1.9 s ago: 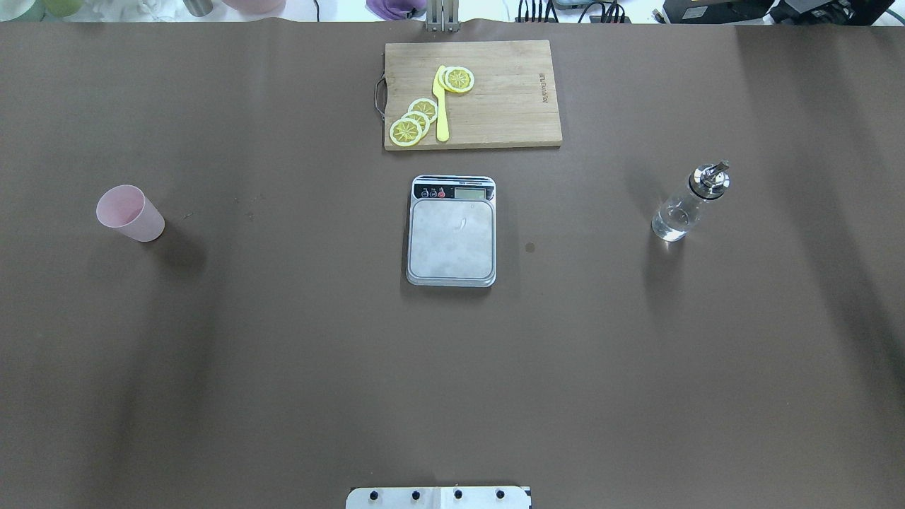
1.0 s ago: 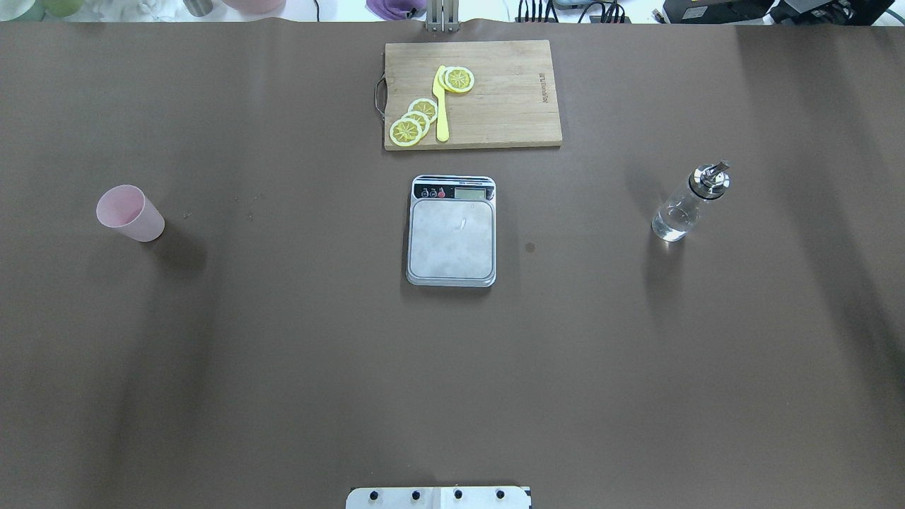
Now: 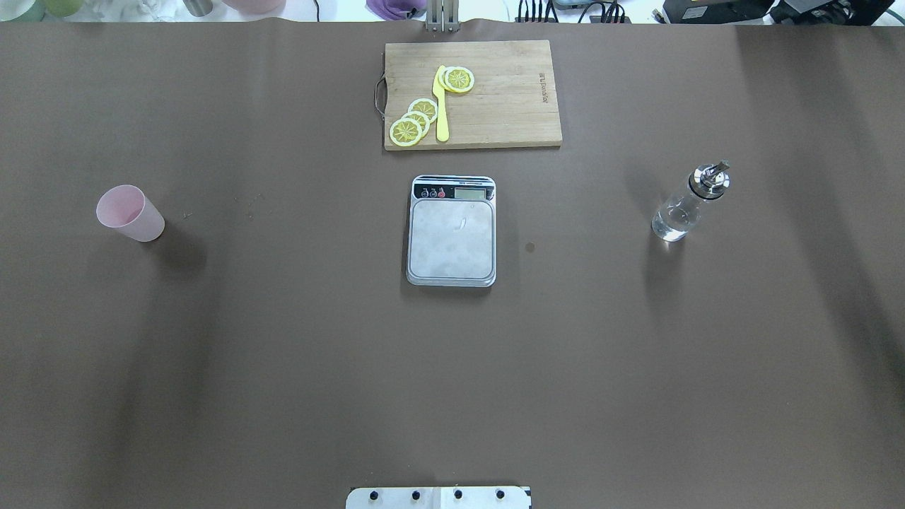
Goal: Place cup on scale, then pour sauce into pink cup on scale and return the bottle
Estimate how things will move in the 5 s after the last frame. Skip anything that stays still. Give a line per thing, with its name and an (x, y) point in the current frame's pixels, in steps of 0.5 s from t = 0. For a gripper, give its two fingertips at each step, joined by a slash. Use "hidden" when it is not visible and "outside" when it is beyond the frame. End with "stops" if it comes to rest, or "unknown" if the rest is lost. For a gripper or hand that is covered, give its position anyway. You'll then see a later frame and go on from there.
pink plastic cup: (130, 213) (130, 213) (130, 213) (130, 213) (130, 213) (130, 213) (130, 213) (130, 213) (134, 214) (158, 195) (245, 166)
robot's left gripper: outside outside outside outside (14, 186)/(70, 178) (62, 198)/(113, 190) (80, 207)/(125, 200) (92, 214)/(128, 210) (110, 216)/(112, 216) (132, 201)/(133, 201) (214, 160)/(216, 160)

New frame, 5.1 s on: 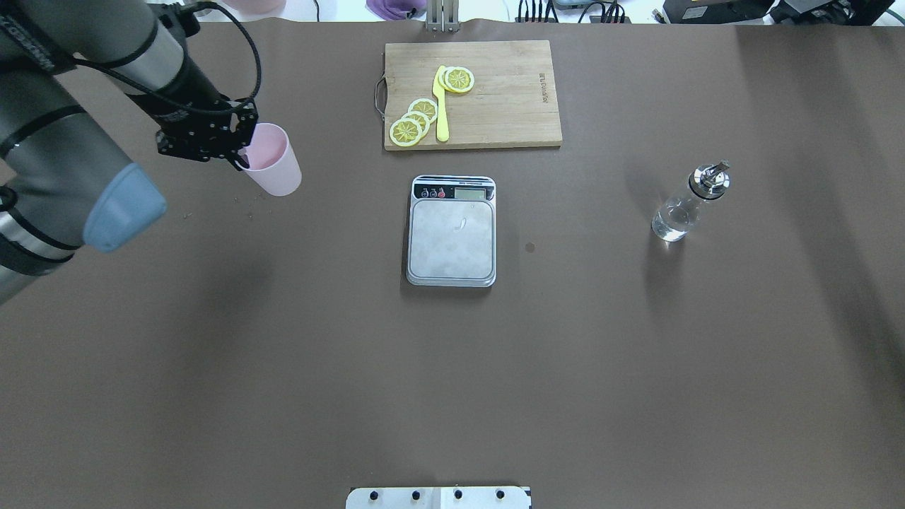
pink plastic cup: (269, 158) (365, 183) (425, 195) (448, 212) (451, 220) stops
robot's left gripper: (241, 164)/(243, 164) (345, 192)/(346, 192) (410, 200)/(412, 200) (427, 219)/(428, 219) (427, 228)/(434, 225) (408, 234)/(451, 213) (391, 233)/(443, 207) (365, 231)/(418, 204) (353, 216)/(406, 188) (339, 212)/(392, 183) (332, 216)/(384, 187)
robot's right gripper: outside outside outside outside outside outside outside outside (890, 117)/outside (879, 133)/outside (816, 184)/(864, 167)

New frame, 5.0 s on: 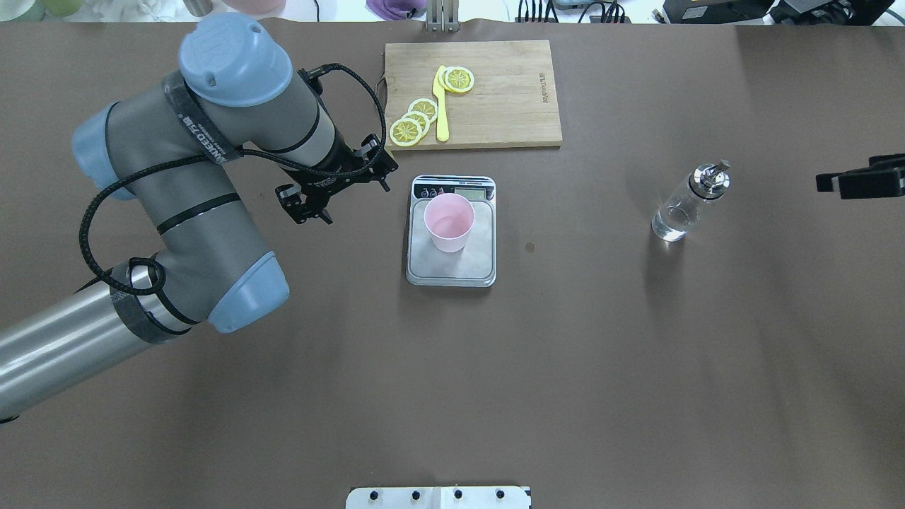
robot's right gripper: (819, 182)/(867, 165) (757, 229)/(807, 210) (718, 255)/(769, 236) (705, 257)/(753, 239) (679, 245)/(727, 227) (670, 238)/(717, 221) (662, 234)/(707, 217) (662, 227)/(706, 209) (658, 214)/(702, 198) (655, 207)/(699, 192) (652, 199)/(689, 186)

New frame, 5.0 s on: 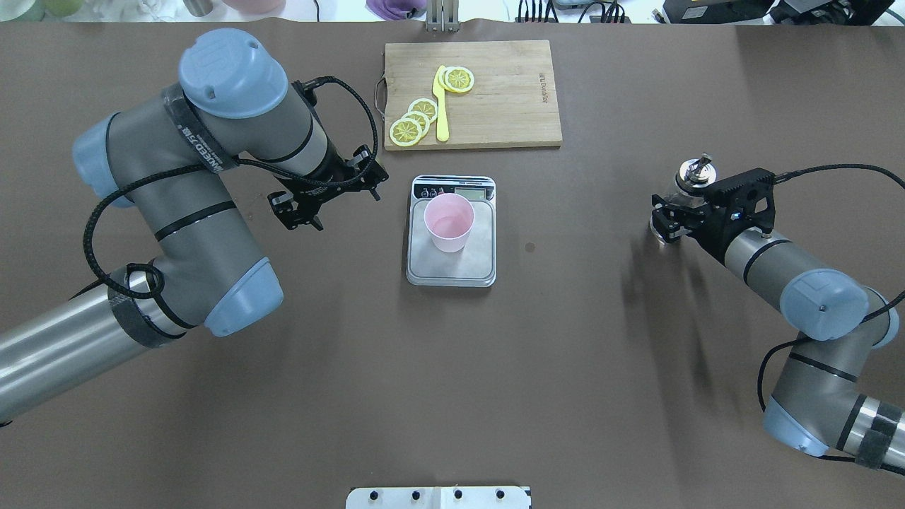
clear glass bottle with metal spout: (680, 201) (677, 196) (677, 179) (655, 156) (635, 133) (614, 120) (592, 118) (570, 128) (559, 150) (563, 158) (560, 165)
robot's left gripper: (322, 223)/(375, 196) (321, 224)/(374, 197) (321, 224)/(373, 197) (321, 224)/(374, 197) (321, 221)/(373, 195) (274, 180)/(330, 161) (133, 115)/(197, 118) (4, 83)/(74, 92) outside/(53, 93) outside/(26, 95) outside
robot's right gripper: (652, 199)/(690, 186) (652, 194)/(685, 182) (653, 177)/(686, 165) (634, 157)/(668, 145) (612, 133)/(648, 117) (603, 117)/(638, 95) (588, 107)/(619, 79) (552, 131)/(578, 101) (542, 157)/(561, 128) (553, 159)/(567, 130) (551, 166)/(562, 139)

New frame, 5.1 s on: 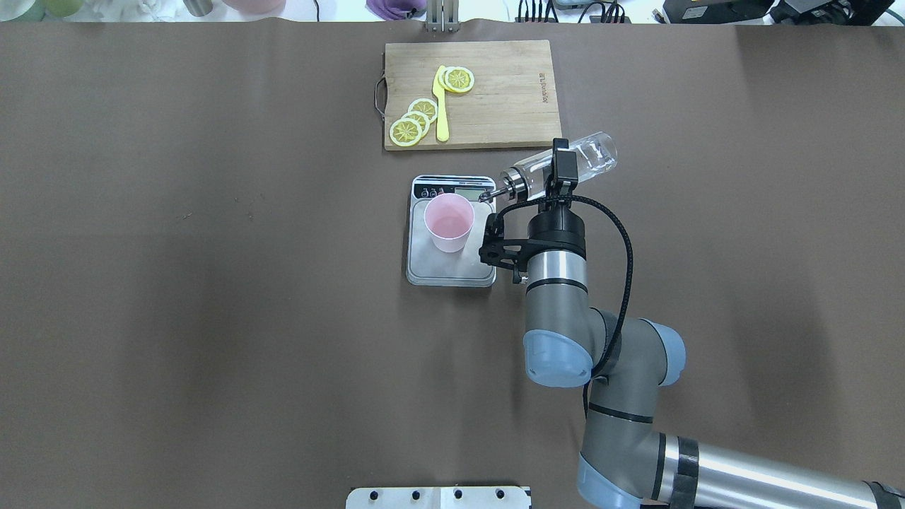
clear glass bottle with metal spout: (559, 167) (554, 168) (550, 169) (550, 168) (551, 165) (549, 163) (542, 164) (543, 157) (572, 122) (636, 98) (694, 88)
robot's right gripper: (550, 168)/(559, 141) (540, 175)/(545, 149) (542, 171)/(546, 146) (548, 165)/(550, 139) (550, 163)/(551, 137) (544, 161)/(550, 135) (532, 164)/(547, 138) (525, 158)/(553, 134) (556, 129)/(592, 106) (609, 97)/(648, 79) (665, 85)/(705, 75)

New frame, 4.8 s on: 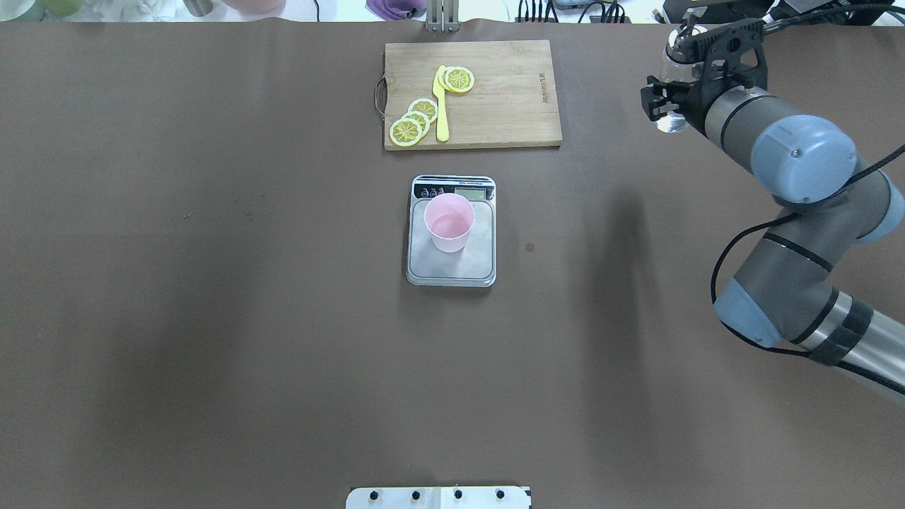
clear glass bottle with metal spout: (680, 82) (720, 101) (745, 122) (755, 139) (758, 146) (759, 148) (762, 152) (766, 161) stops
robot's right gripper: (650, 82)/(690, 69) (693, 98)/(730, 95) (718, 118)/(753, 118) (728, 134)/(764, 134) (731, 140)/(767, 139) (732, 142)/(767, 141) (735, 145)/(771, 145) (740, 153)/(774, 152) stops

